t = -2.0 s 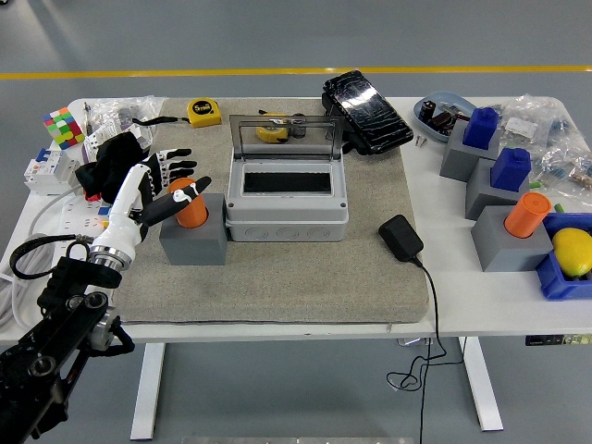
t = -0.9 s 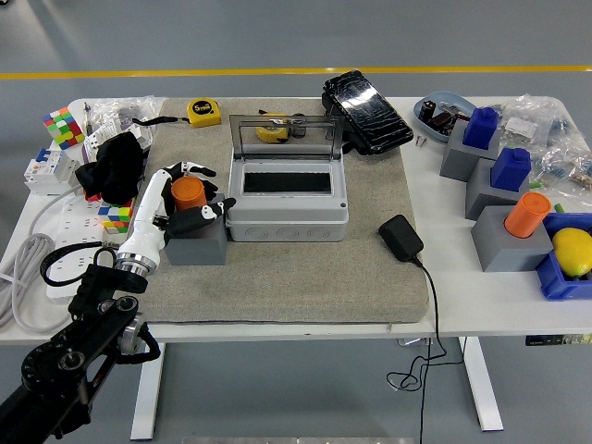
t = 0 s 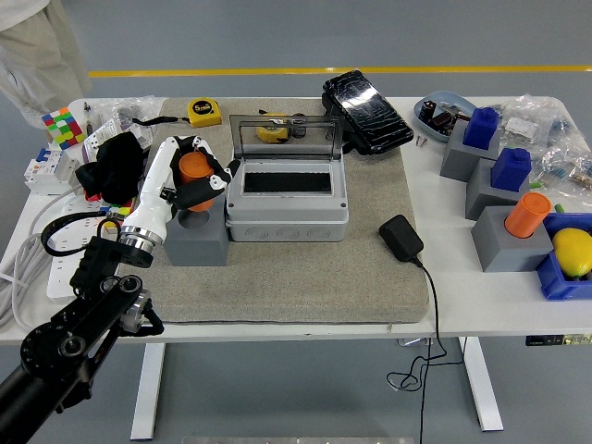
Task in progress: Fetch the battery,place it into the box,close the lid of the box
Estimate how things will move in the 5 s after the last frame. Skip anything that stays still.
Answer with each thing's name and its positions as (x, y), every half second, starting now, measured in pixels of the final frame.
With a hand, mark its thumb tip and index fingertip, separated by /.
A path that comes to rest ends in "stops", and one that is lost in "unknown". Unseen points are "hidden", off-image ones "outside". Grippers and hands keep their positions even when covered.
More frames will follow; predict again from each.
orange cylindrical battery: (197, 181) (282, 158) (321, 173) (308, 173) (298, 179) (303, 180) (309, 182) stops
transparent box lid: (287, 137) (287, 137) (287, 137) (287, 137) (287, 138) (287, 140) (287, 141) (287, 141) (288, 141) (288, 142) (288, 154)
white and black robot hand: (238, 162)/(228, 179) (327, 178)/(308, 159) (355, 204)/(347, 185) (339, 205)/(332, 184) (332, 205)/(336, 169) (342, 205)/(351, 159) (360, 191)/(365, 128) (331, 160)/(330, 99) (312, 165)/(307, 106) (308, 175)/(304, 117) (311, 197)/(308, 139)
human hand on the left: outside (198, 46)/(197, 56) (246, 48)/(248, 66) (274, 100)/(271, 117) (288, 122)/(280, 139) (289, 124)/(281, 141) (288, 124)/(281, 142) (288, 125)/(288, 142) (289, 126)/(292, 145) (290, 127)/(292, 147) (290, 125)/(286, 140)

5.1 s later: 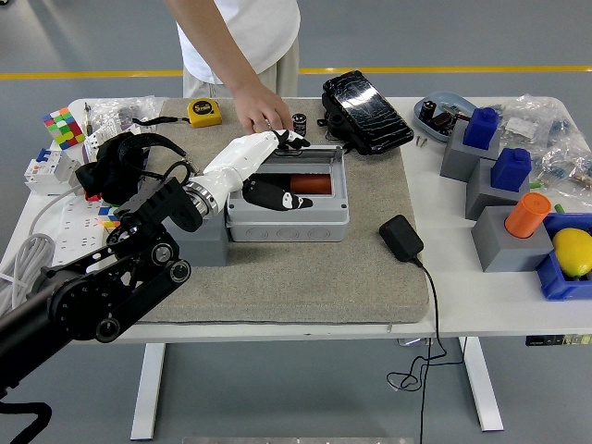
transparent box lid: (288, 157) (288, 174) stops
white and black robot hand: (312, 203)/(309, 144) (322, 226)/(320, 168) (291, 161)/(275, 112) (208, 123)/(186, 99) (172, 113)/(155, 96) (170, 108)/(152, 92) (175, 114)/(158, 97) (181, 123)/(165, 105) (182, 131)/(167, 115) (176, 124)/(161, 108) (176, 117)/(160, 102)
human hand on the left: (290, 125)/(285, 139) (287, 121)/(288, 140) (147, 44)/(128, 55) (163, 52)/(155, 66) (33, 55)/(28, 68) outside outside outside outside outside outside

